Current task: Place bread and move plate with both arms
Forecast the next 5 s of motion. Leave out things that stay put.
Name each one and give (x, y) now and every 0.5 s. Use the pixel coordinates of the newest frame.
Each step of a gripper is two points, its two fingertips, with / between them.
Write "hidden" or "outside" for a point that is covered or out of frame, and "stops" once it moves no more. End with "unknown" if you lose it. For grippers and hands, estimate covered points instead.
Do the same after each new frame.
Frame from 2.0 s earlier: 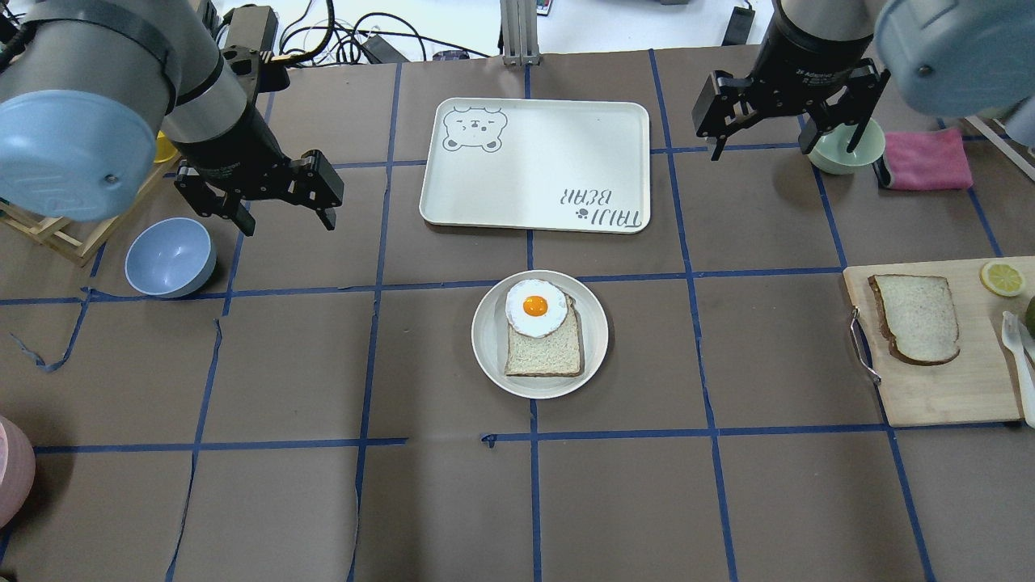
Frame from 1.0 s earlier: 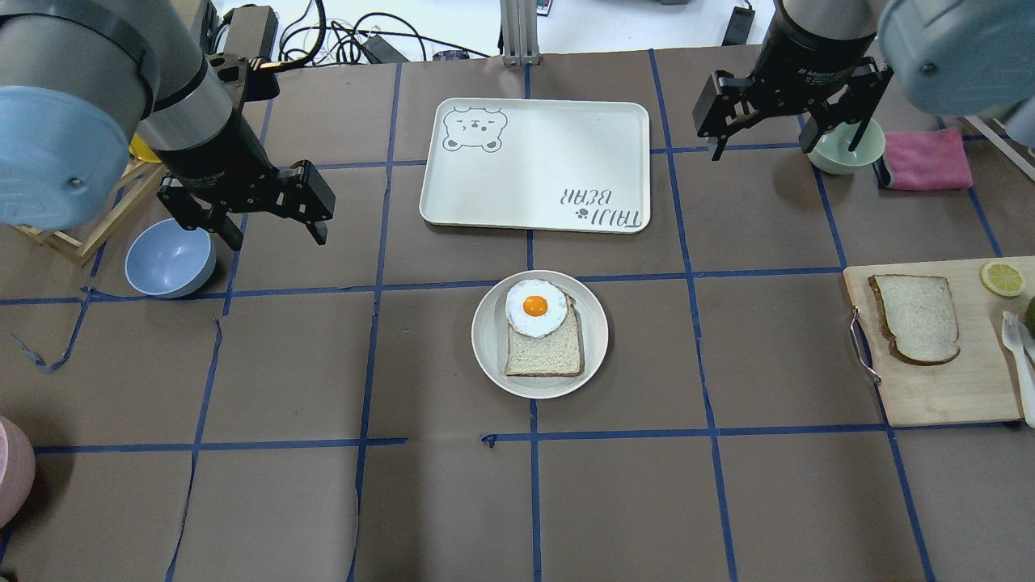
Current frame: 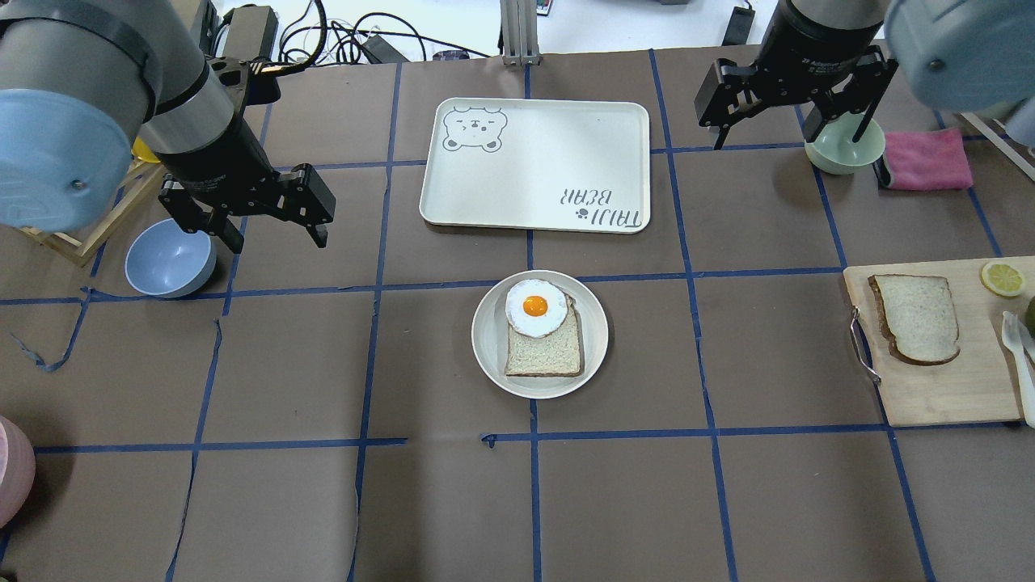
robot's right gripper: (720, 136)/(806, 130) (721, 113)/(808, 105) (716, 122)/(803, 115) (715, 131)/(801, 127) (743, 172)/(826, 168) (836, 252)/(912, 252) (871, 294)/(923, 289) (870, 308)/(912, 302) (875, 317)/(905, 313) (888, 315)/(891, 315) (899, 298)/(902, 298)

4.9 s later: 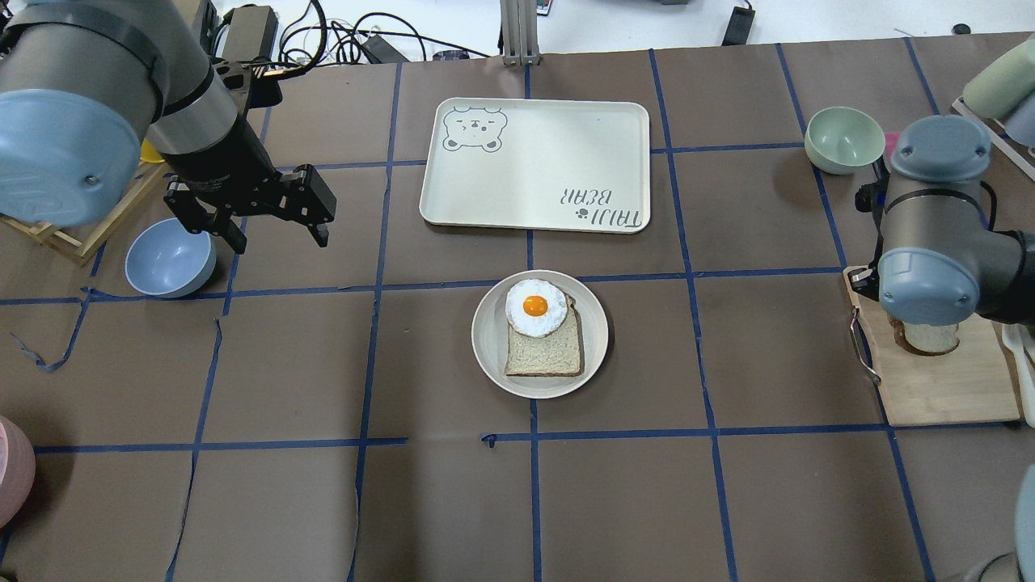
bread slice with dark crust: (925, 312) (918, 292) (867, 275) (817, 267) hidden hidden hidden hidden (542, 331) stops
robot's right gripper: (895, 304)/(898, 304) (904, 283)/(907, 283) (839, 255)/(841, 254) (662, 282)/(664, 281) (547, 299)/(549, 299) (523, 313)/(525, 313) (529, 318)/(531, 318) (531, 324)/(533, 324) (523, 323)/(536, 322) (494, 292)/(548, 290) (567, 211)/(638, 207)

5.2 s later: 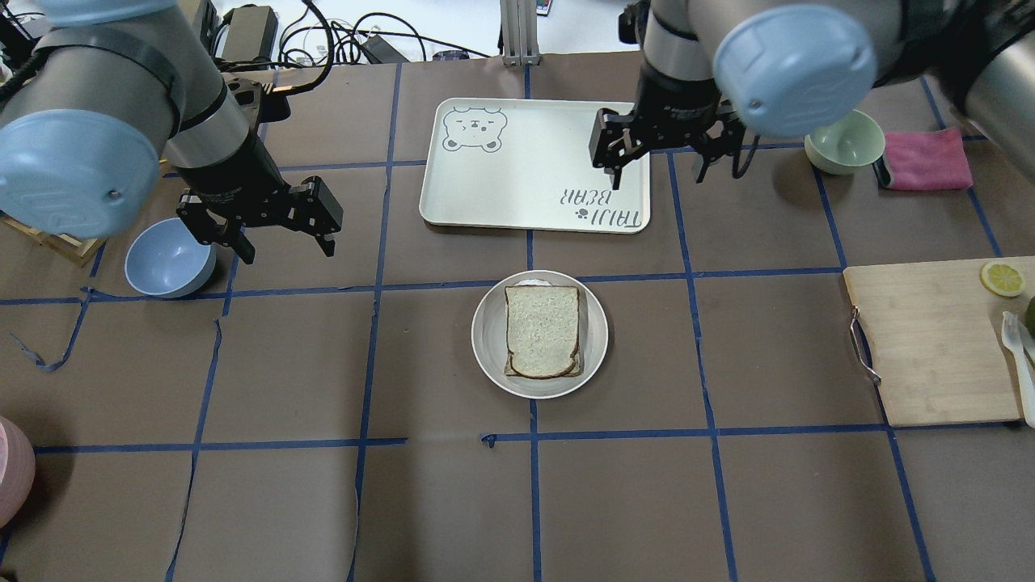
bread slice with dark crust: (542, 331) (542, 331) (542, 331) (542, 331) (542, 331) (542, 331) (543, 331) (547, 321) (548, 294) (529, 246) (511, 190)
round white plate: (540, 335) (540, 335) (540, 335) (540, 335) (540, 335) (540, 335) (542, 335) (543, 324) (540, 299) (516, 257) (490, 200)
square bread slice: (545, 336) (545, 336) (545, 336) (545, 336) (545, 336) (545, 336) (547, 336) (548, 326) (547, 302) (522, 259) (498, 204)
fried egg: (535, 307) (535, 307) (535, 307) (535, 307) (535, 307) (535, 307) (537, 307) (540, 299) (537, 275) (509, 233) (488, 179)
robot's left gripper: (255, 258)/(328, 251) (273, 265)/(343, 258) (341, 287)/(405, 274) (400, 313)/(460, 295) (429, 320)/(482, 307) (448, 330)/(488, 325) (470, 335)/(490, 333) (478, 323)/(483, 323) (474, 287)/(477, 287) (447, 255)/(450, 255) (422, 199)/(426, 199)
robot's right gripper: (617, 184)/(693, 178) (696, 141)/(779, 134) (702, 133)/(786, 125) (703, 146)/(786, 139) (704, 151)/(787, 144) (705, 153)/(787, 145) (706, 160)/(788, 152) (706, 163)/(788, 156) (707, 164)/(788, 157) (716, 162)/(798, 153) (717, 161)/(800, 151)

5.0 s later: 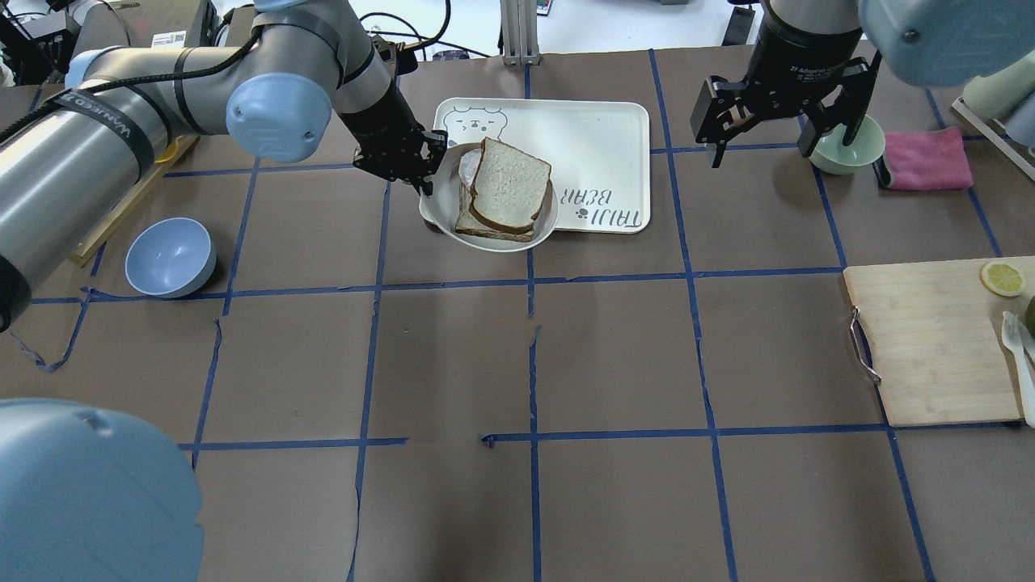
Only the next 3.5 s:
bread slice with dark crust: (509, 186) (529, 162) (549, 137) (561, 129) (561, 139) stops
round white plate: (488, 196) (510, 172) (532, 148) (546, 140) (549, 151) stops
square bread slice: (496, 200) (518, 176) (539, 152) (552, 142) (553, 151) stops
fried egg: (487, 175) (508, 152) (529, 130) (542, 122) (544, 132) stops
robot's left gripper: (423, 195)/(426, 195) (445, 157)/(448, 156) (475, 130)/(477, 130) (489, 147)/(491, 147) (481, 144)/(497, 138) (417, 133)/(464, 114) (337, 129)/(398, 112) (274, 137)/(344, 119)

